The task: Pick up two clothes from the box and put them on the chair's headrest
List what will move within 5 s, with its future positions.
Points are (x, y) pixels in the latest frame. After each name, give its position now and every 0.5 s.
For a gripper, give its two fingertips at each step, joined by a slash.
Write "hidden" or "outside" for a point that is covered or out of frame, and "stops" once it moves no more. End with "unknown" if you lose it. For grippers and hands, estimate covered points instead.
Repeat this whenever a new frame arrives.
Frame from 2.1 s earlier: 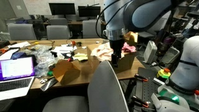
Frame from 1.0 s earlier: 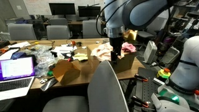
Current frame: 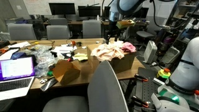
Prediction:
gripper: (115, 41)/(108, 44) (114, 45)/(105, 48) (114, 49)/(106, 51) (113, 52)/(105, 52) (113, 54)/(104, 55) (110, 55)/(106, 56) (108, 55)/(107, 55) (109, 51)/(107, 52) (109, 43)/(108, 43) (110, 41)/(108, 42) (112, 45)/(111, 46)

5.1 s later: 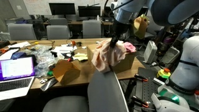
peach cloth: (108, 55) (110, 62) (111, 68) (111, 70) stops
gripper: (113, 45)/(112, 47) (114, 51)/(114, 53) (115, 60)/(116, 63) (115, 66)/(116, 68) (114, 67)/(115, 70) (112, 62)/(117, 72) (112, 56)/(116, 67) (112, 53)/(114, 63) (114, 46)/(116, 55) (125, 38)/(125, 45) (133, 38)/(128, 42)

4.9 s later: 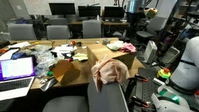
gripper: (132, 38)/(128, 43) (133, 39)/(126, 42) (126, 41)/(119, 43) (123, 41)/(115, 43) (121, 41)/(114, 43) (120, 43)/(112, 45) (119, 45)/(112, 46) (118, 46)/(113, 47) (116, 47)/(115, 47) (116, 45)/(115, 45) (119, 40)/(118, 40)

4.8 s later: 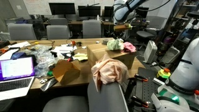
light green cloth: (115, 45) (117, 44) (118, 42) (120, 35) (122, 34) (124, 37) (124, 41) (121, 47) (115, 51) (111, 54) (111, 58)
gripper: (118, 42)/(116, 42) (121, 38)/(120, 38) (122, 34)/(120, 35) (124, 26)/(123, 27) (125, 26)/(125, 26) (126, 29)/(126, 30) (126, 32)/(127, 33) (122, 38)/(123, 39) (114, 41)/(115, 42) (111, 46)/(112, 47) (110, 51)/(111, 52)

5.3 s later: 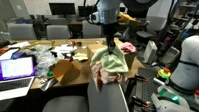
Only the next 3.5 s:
light green cloth: (111, 60) (111, 61) (111, 63) stops
gripper: (110, 52)/(110, 53) (110, 55)/(110, 57) (110, 59)/(110, 61) (110, 60)/(110, 61) (110, 57)/(110, 63) (110, 54)/(110, 63) (111, 46)/(109, 55) (117, 36)/(113, 43)

